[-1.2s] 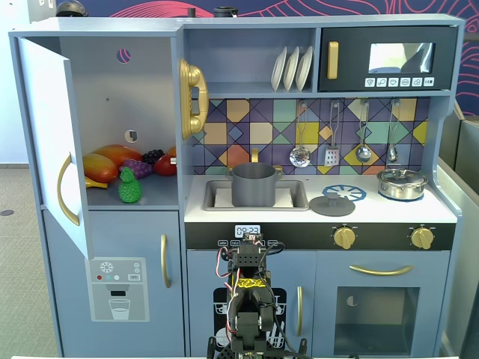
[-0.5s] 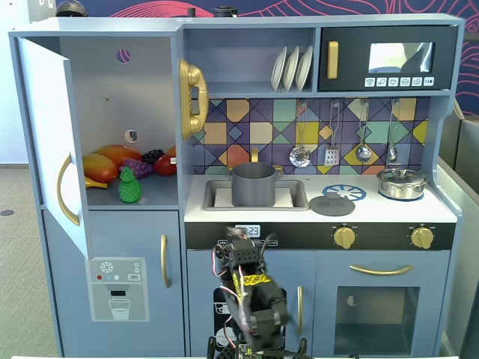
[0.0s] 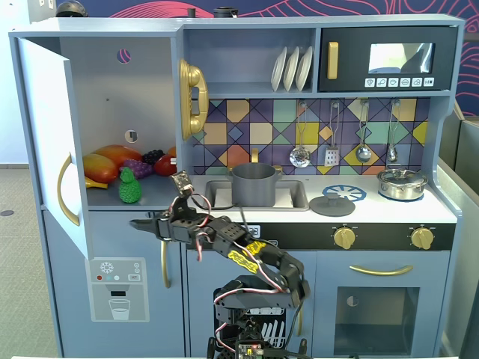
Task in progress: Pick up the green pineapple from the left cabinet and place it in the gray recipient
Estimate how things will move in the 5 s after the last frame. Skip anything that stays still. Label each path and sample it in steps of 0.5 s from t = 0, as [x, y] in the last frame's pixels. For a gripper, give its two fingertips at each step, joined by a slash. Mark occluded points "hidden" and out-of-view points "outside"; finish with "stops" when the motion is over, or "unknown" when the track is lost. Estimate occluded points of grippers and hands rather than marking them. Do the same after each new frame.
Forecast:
green toy pineapple: [129, 187] [129, 187] [129, 187] [129, 187] [129, 187] [124, 183] [141, 188] hidden hidden hidden hidden
black robot gripper: [129, 223]/[133, 221] [124, 215]/[135, 211] [118, 207]/[137, 201] [112, 199]/[138, 191] [100, 197]/[134, 186] [108, 190]/[129, 185] [126, 199]/[147, 192] [188, 171]/[208, 167] [238, 152]/[257, 152] [239, 161]/[263, 160] [233, 158]/[264, 156]

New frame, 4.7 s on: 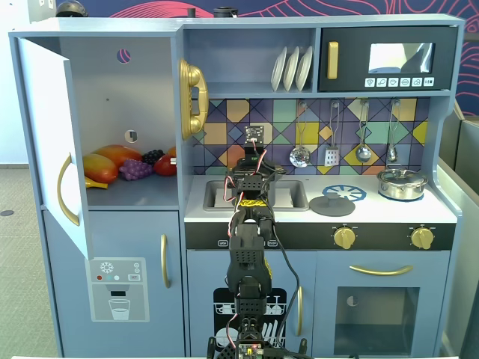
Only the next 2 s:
black robot gripper: [237, 163]/[264, 162] [231, 155]/[263, 152] [238, 189]/[260, 187] [244, 224]/[257, 223] [249, 251]/[254, 251]

